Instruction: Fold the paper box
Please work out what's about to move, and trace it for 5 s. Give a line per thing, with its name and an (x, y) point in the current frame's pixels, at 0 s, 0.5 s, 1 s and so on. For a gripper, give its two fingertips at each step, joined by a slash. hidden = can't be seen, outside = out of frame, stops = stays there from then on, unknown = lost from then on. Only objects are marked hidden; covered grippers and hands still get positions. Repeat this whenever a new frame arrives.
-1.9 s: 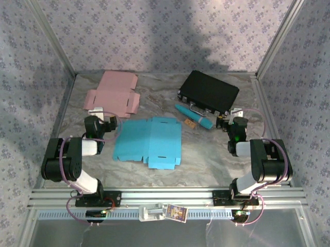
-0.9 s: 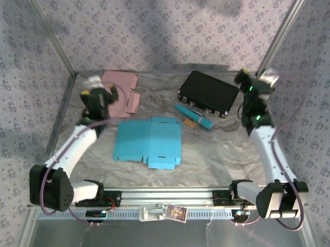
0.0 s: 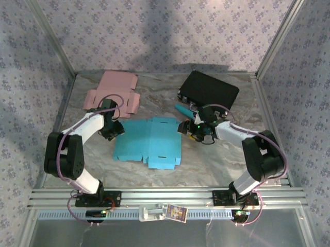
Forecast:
blue paper box with white inside: (150, 142) (150, 138) (150, 135) (160, 119) (173, 107) (174, 109) (172, 113) (170, 121) (168, 135) (168, 137) (168, 138)
flat pink paper box: (113, 95) (114, 94) (114, 94) (118, 95) (121, 96) stops
robot's left gripper: (115, 137)/(121, 134) (116, 138)/(119, 137) (117, 137)/(120, 135) (126, 102)/(136, 99) (149, 126)/(161, 137) (158, 116)/(171, 128) (161, 113)/(161, 114) (143, 114)/(143, 114) (142, 128)/(142, 128) stops
robot's right gripper: (179, 131)/(188, 136) (174, 136)/(180, 140) (176, 132)/(176, 132) (178, 103)/(178, 103) (184, 90)/(184, 90) (189, 91)/(189, 91) (187, 94)/(187, 94) (181, 83)/(186, 97) (173, 100)/(178, 110) (164, 108)/(167, 116) (160, 109)/(162, 115)

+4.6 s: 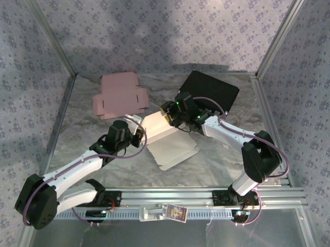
blue paper box with white inside: (169, 138) (168, 138) (168, 139) (169, 138) (168, 137) (164, 136) (161, 135) (161, 135) (163, 134) stops
robot's left gripper: (143, 129)/(143, 129) (142, 129)/(142, 129) (142, 129)/(142, 129) (141, 129)/(142, 129) (128, 124)/(137, 125) (112, 133)/(119, 129) (116, 133)/(119, 132) (127, 139)/(129, 139) (133, 139)/(137, 140) (132, 139)/(138, 141) (135, 140)/(140, 142)
robot's right gripper: (162, 108)/(166, 116) (160, 110)/(162, 114) (161, 113)/(162, 114) (161, 113)/(162, 114) (163, 115)/(163, 115) (158, 113)/(158, 113) (154, 119)/(154, 119) stops

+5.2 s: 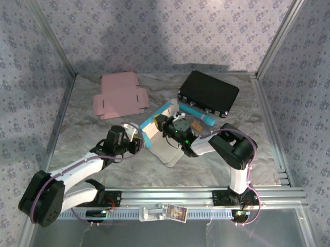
blue paper box with white inside: (165, 133) (164, 133) (164, 134) (165, 136) (165, 136) (164, 136) (161, 136) (159, 136) stops
robot's left gripper: (138, 138)/(143, 141) (137, 135)/(143, 137) (137, 134)/(143, 136) (138, 132)/(139, 132) (138, 131)/(139, 131) (138, 129)/(138, 129) (137, 128)/(137, 128) (129, 127)/(130, 127) (132, 128)/(132, 128) stops
robot's right gripper: (154, 117)/(154, 117) (154, 117)/(154, 117) (153, 118)/(153, 118) (154, 118)/(154, 118) (154, 117)/(154, 118) (155, 117)/(155, 118) (161, 113)/(161, 121) (179, 89)/(185, 100) (169, 102)/(177, 109) (168, 109)/(176, 114) (166, 110)/(172, 114)

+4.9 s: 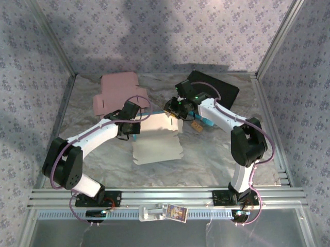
blue paper box with white inside: (157, 137) (158, 136) (159, 135) (160, 133) (160, 128) (160, 122) (164, 110) (164, 111) (166, 112) (165, 113) (168, 115)
robot's left gripper: (133, 128)/(134, 128) (134, 127)/(135, 127) (135, 126)/(136, 126) (136, 126)/(136, 126) (136, 125)/(136, 125) (139, 119)/(139, 119) (150, 108)/(150, 108) (150, 110)/(150, 110) (150, 111)/(151, 111) (149, 111)/(149, 111) (149, 114)/(149, 114)
robot's right gripper: (166, 110)/(171, 114) (176, 123)/(182, 127) (176, 131)/(183, 134) (174, 128)/(178, 129) (176, 129)/(180, 130) (202, 102)/(206, 105) (193, 94)/(196, 96) (186, 95)/(190, 96) (182, 100)/(186, 100) (180, 101)/(186, 100) (186, 103)/(186, 103)

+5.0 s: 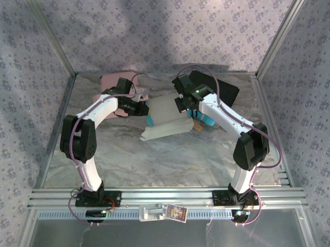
blue paper box with white inside: (168, 115) (171, 116) (173, 116) (174, 116) (176, 115) (178, 116) (177, 114) (178, 115) (178, 115) (175, 114) (176, 121)
robot's left gripper: (149, 114)/(149, 114) (150, 115)/(151, 115) (152, 115)/(153, 115) (153, 114)/(154, 114) (154, 115)/(154, 115) (155, 115)/(155, 115) (155, 114)/(155, 114) (156, 113)/(156, 113) (155, 113)/(155, 113) (155, 113)/(155, 113) (155, 118)/(155, 118)
robot's right gripper: (186, 103)/(186, 103) (188, 104)/(188, 104) (191, 103)/(191, 103) (192, 102)/(196, 101) (193, 102)/(195, 102) (195, 103)/(195, 103) (194, 102)/(200, 101) (197, 101)/(197, 101) (194, 103)/(202, 101) (192, 99)/(199, 98) (194, 108)/(194, 108)

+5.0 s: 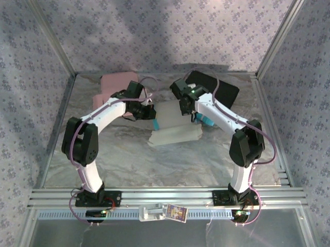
blue paper box with white inside: (176, 121) (175, 133) (175, 135) (175, 136) (169, 137) (168, 136) (170, 136) (171, 135) (172, 134) (170, 138) (169, 142)
robot's left gripper: (155, 117)/(155, 117) (155, 129)/(158, 129) (157, 130)/(159, 130) (157, 131)/(157, 131) (151, 132)/(151, 132) (150, 130)/(150, 130) (144, 129)/(153, 129) (148, 131)/(155, 132) (145, 129)/(153, 129) (112, 113)/(119, 110) (126, 147)/(130, 144)
robot's right gripper: (194, 108)/(194, 108) (196, 129)/(197, 129) (197, 130)/(197, 130) (196, 130)/(196, 130) (191, 132)/(191, 132) (190, 132)/(190, 132) (192, 134)/(192, 134) (193, 134)/(193, 134) (193, 134)/(193, 134) (189, 146)/(189, 146) (172, 157)/(172, 157)

